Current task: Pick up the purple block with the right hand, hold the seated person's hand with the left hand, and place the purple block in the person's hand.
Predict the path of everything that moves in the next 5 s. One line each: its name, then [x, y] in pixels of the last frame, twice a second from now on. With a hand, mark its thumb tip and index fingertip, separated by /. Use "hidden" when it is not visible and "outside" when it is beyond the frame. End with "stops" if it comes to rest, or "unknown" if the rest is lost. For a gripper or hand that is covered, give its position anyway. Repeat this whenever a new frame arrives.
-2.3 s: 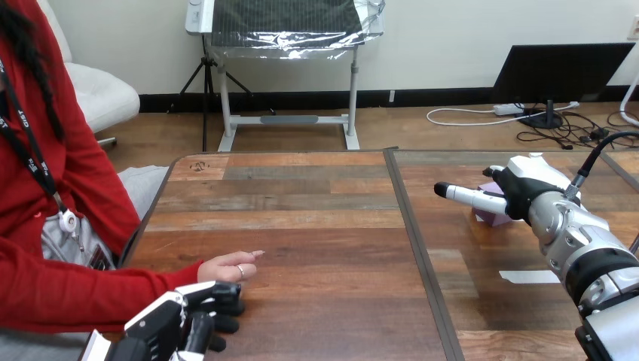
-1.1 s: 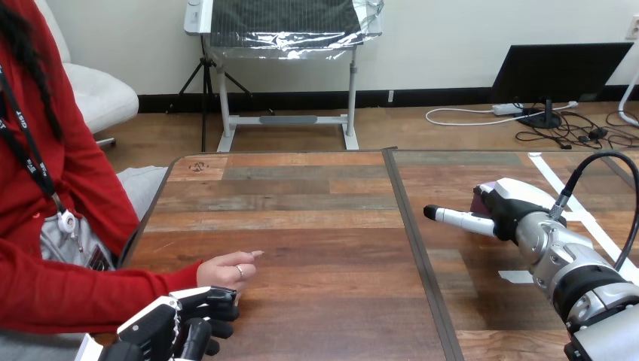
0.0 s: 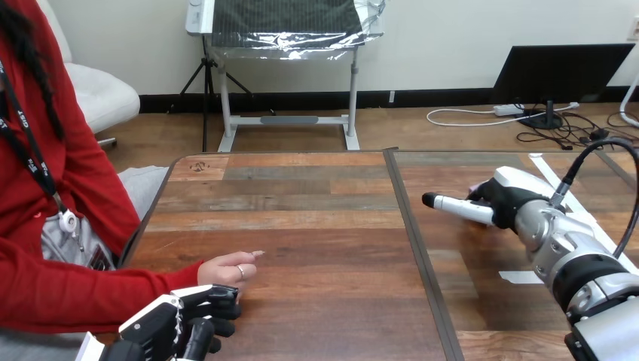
right robot hand: [423, 198]/[468, 198] [424, 201]/[466, 210] [425, 203]/[465, 222] [426, 201]/[461, 228] [428, 190]/[466, 220] [429, 180]/[471, 212] [428, 173]/[472, 204] [428, 169]/[470, 200] [428, 172]/[467, 201] [427, 177]/[464, 197] [426, 181]/[463, 191]
left robot hand: [207, 320]/[237, 294] [207, 320]/[237, 294] [207, 320]/[237, 294] [209, 320]/[238, 294] [211, 320]/[240, 294] [215, 321]/[244, 295] [218, 320]/[247, 296] [220, 317]/[250, 293] [222, 317]/[251, 293] [223, 318]/[253, 295] [225, 318]/[256, 295]

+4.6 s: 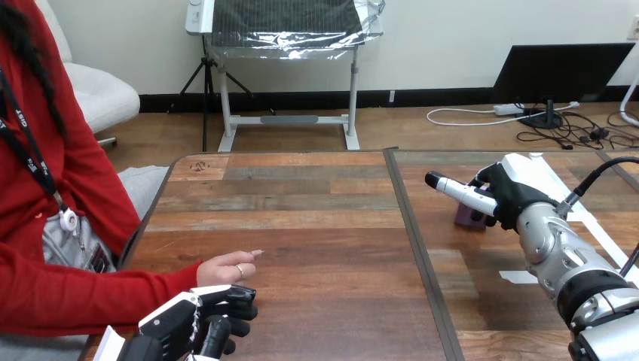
right robot hand: [426, 178]/[463, 195] [426, 182]/[463, 189] [427, 183]/[464, 188] [431, 178]/[471, 181] [434, 171]/[474, 175] [436, 163]/[474, 171] [437, 157]/[474, 168] [436, 158]/[473, 168] [436, 160]/[473, 168] [434, 162]/[472, 167] [429, 170]/[469, 166]

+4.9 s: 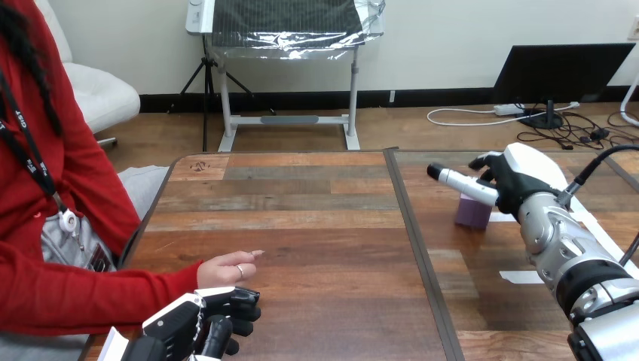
right robot hand: [429, 170]/[469, 167] [427, 173]/[469, 165] [425, 175]/[467, 166] [423, 178]/[466, 169] [422, 182]/[465, 174] [421, 188]/[465, 181] [419, 186]/[462, 182] [418, 182]/[460, 182] [419, 177]/[463, 187] [424, 167]/[464, 194] [427, 154]/[466, 185]

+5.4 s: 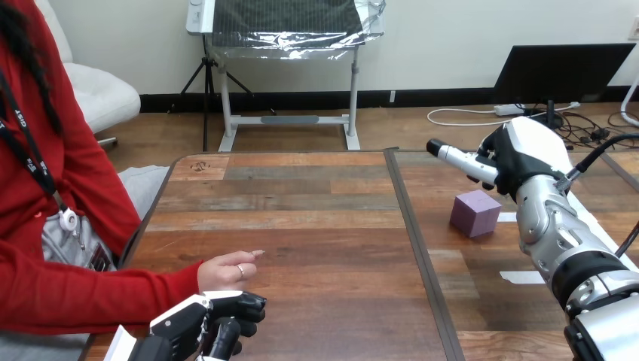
right robot hand: [428, 145]/[468, 177] [432, 135]/[473, 167] [433, 134]/[473, 166] [429, 146]/[468, 172] [424, 159]/[463, 179] [422, 166]/[460, 181] [425, 161]/[463, 174] [428, 157]/[466, 167] [430, 153]/[470, 169] [429, 157]/[469, 170] [427, 163]/[466, 169]

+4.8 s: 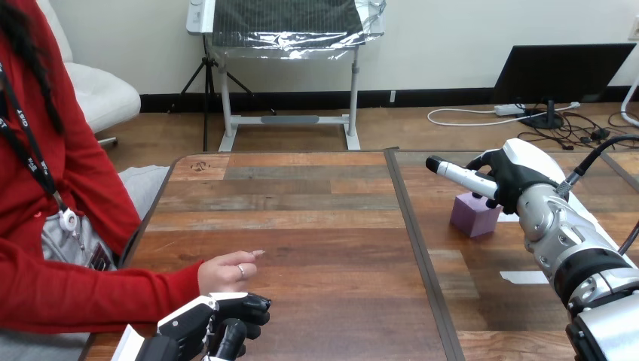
right robot hand: [427, 162]/[466, 170] [426, 165]/[467, 169] [425, 169]/[467, 168] [424, 172]/[466, 169] [423, 176]/[465, 171] [422, 175]/[465, 176] [422, 174]/[464, 182] [424, 162]/[465, 181] [429, 143]/[467, 175] [434, 132]/[473, 169] [434, 127]/[474, 163]

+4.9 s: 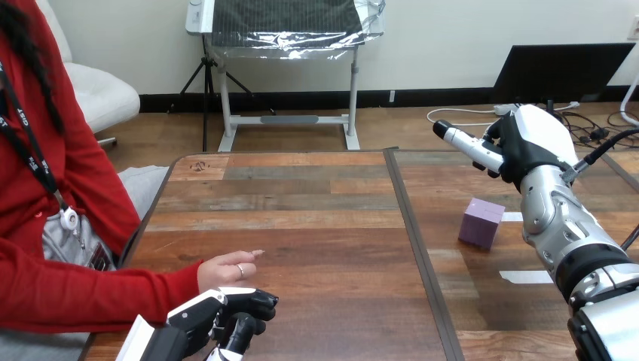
right robot hand: [434, 127]/[474, 164] [433, 128]/[473, 163] [429, 150]/[461, 183] [427, 161]/[464, 179] [425, 173]/[467, 174] [427, 173]/[473, 168] [430, 174]/[477, 164] [432, 174]/[479, 161] [431, 180]/[478, 165] [429, 193]/[473, 186] [424, 212]/[472, 204]

